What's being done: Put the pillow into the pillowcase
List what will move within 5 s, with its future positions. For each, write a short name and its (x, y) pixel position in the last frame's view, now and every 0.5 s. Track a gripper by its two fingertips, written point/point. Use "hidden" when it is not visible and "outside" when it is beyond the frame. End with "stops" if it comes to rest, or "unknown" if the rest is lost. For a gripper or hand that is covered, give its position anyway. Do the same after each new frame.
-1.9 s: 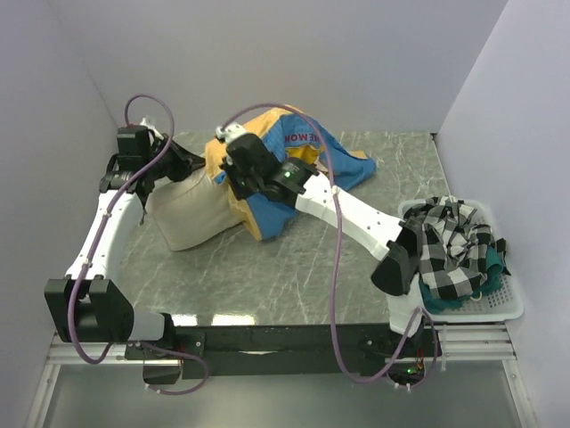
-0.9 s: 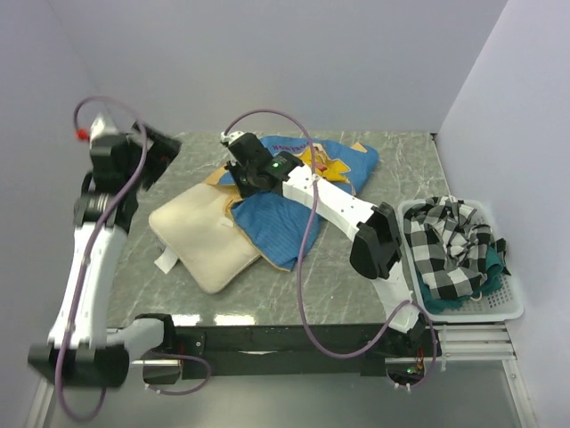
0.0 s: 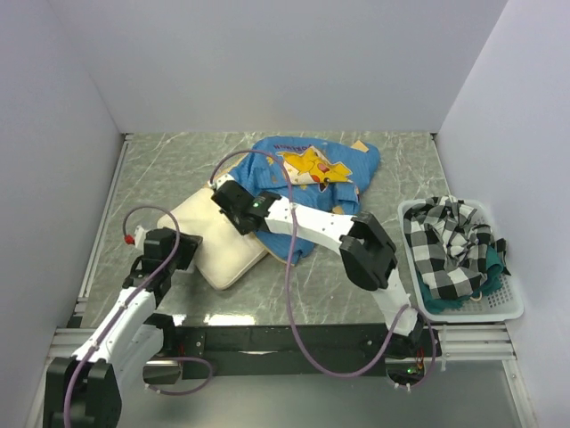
cream pillow: (229, 226) (240, 221) (237, 225) (235, 226) (234, 218) (238, 195) (240, 193) (247, 189) (252, 200) (264, 201) (297, 190)
blue and yellow Pikachu pillowcase: (303, 187) (304, 180) (310, 205) (305, 212) (303, 209) (311, 202) (313, 203) (320, 208) (326, 216) (331, 203) (354, 200)
robot's left gripper: (194, 250)/(200, 238) (221, 230)/(222, 229) (203, 225)/(204, 225) (202, 225)/(202, 225) (202, 218)/(202, 218) (212, 178)/(212, 178) (216, 179)/(216, 179) (210, 176)/(228, 164) (151, 143)/(166, 124) (219, 217)/(225, 207) (264, 197)/(275, 185)
robot's right gripper: (245, 224)/(248, 221) (198, 188)/(198, 188) (221, 215)/(235, 204) (255, 257)/(281, 240) (254, 253)/(256, 251) (219, 194)/(248, 177) (220, 190)/(240, 184) (257, 145)/(257, 145) (292, 126)/(292, 126) (309, 125)/(309, 125) (318, 124)/(318, 124)

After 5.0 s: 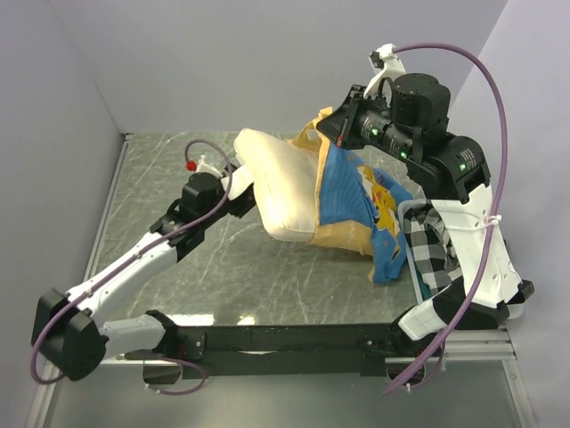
cream pillow: (297, 190) (313, 182) (283, 132) (283, 131) (266, 130) (214, 88) (241, 112) hidden hidden hidden hidden
blue and yellow Pikachu pillowcase: (354, 200) (360, 198) (260, 157) (301, 172) (287, 165) (228, 131) (244, 148) (202, 130) (213, 159) (239, 196) (242, 203)
robot's left gripper: (262, 197)/(272, 185) (304, 188)/(305, 187) (241, 95)/(241, 95) (259, 113)/(259, 113) (232, 84)/(232, 84) (154, 18)/(154, 18) (178, 25)/(178, 25) outside (201, 47)/(201, 47) (299, 178)/(308, 170) (227, 195)/(238, 185)
robot's right gripper: (318, 124)/(318, 124) (326, 121)/(326, 121) (335, 102)/(335, 102) (332, 83)/(332, 83) (325, 93)/(325, 93) (314, 99)/(314, 99) (325, 77)/(325, 77) (273, 86)/(273, 86) (292, 139)/(292, 139) (323, 199)/(342, 207) (309, 211)/(330, 219)

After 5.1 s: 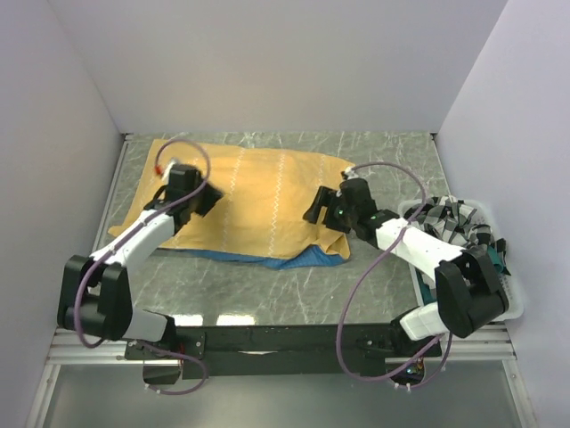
blue and yellow Pikachu pillowcase: (242, 203) (229, 203) (227, 203) (227, 203) (227, 203) (227, 203) (225, 203) (219, 202) (219, 204) (219, 206) (225, 210)
robot's left gripper: (215, 203)/(222, 194) (178, 208)/(180, 201) (234, 200)/(252, 192) (288, 247)/(310, 256) (294, 260)/(303, 265) (288, 266)/(309, 276) (297, 265)/(297, 265) (291, 266)/(291, 266) (288, 278)/(288, 278) (291, 286)/(291, 286) (298, 321)/(314, 330)
robot's right gripper: (304, 217)/(325, 223) (303, 249)/(324, 253) (311, 238)/(331, 244) (332, 211)/(348, 222) (330, 211)/(346, 222) (328, 209)/(344, 221) (327, 208)/(343, 219) (327, 198)/(344, 211) (324, 190)/(338, 203) (331, 181)/(331, 181) (358, 160)/(365, 168)

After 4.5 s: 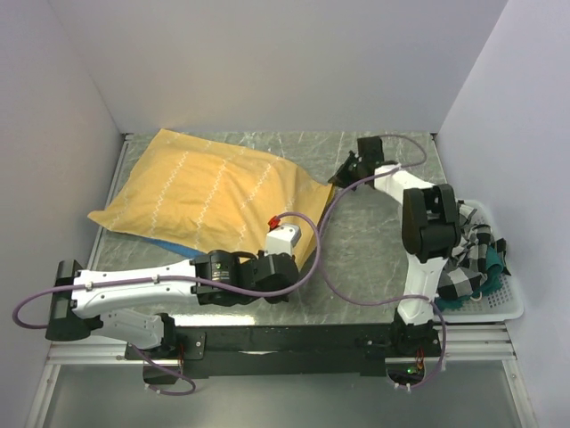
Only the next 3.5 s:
blue and yellow Pikachu pillowcase: (219, 206) (225, 210) (232, 215) (233, 216) (230, 202) (236, 192) stops
robot's left gripper: (291, 286)/(291, 286) (298, 321)/(314, 330) (257, 232)/(278, 226) (202, 235)/(203, 233) (222, 232)/(223, 231) (220, 225)/(228, 212) (203, 213)/(226, 200) (202, 236)/(226, 226)
robot's right gripper: (331, 181)/(331, 181) (358, 160)/(366, 168) (330, 151)/(346, 161) (277, 235)/(294, 239) (297, 217)/(305, 221) (311, 191)/(324, 198) (321, 193)/(342, 198) (337, 231)/(359, 234)

